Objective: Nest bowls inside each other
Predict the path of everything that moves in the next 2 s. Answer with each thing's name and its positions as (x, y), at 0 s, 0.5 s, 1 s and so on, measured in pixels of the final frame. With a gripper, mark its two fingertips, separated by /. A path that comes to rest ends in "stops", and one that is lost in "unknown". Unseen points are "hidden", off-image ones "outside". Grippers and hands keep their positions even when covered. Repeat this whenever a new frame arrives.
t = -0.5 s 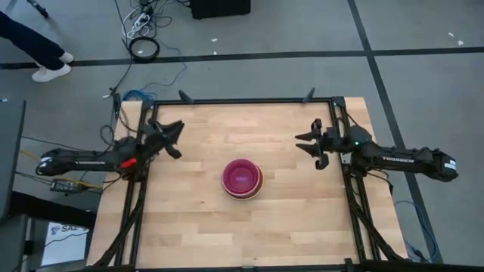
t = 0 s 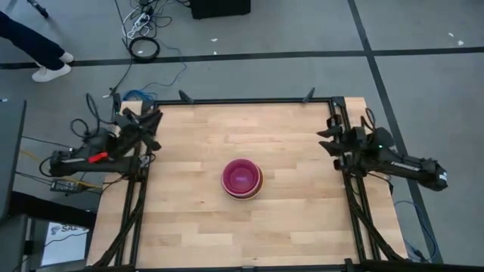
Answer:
robot's left gripper: (161, 111)/(163, 113) (161, 116)/(163, 119) (179, 130)/(181, 132) stops
robot's right gripper: (318, 141)/(317, 133) (312, 149)/(310, 142) (303, 155)/(302, 148) stops

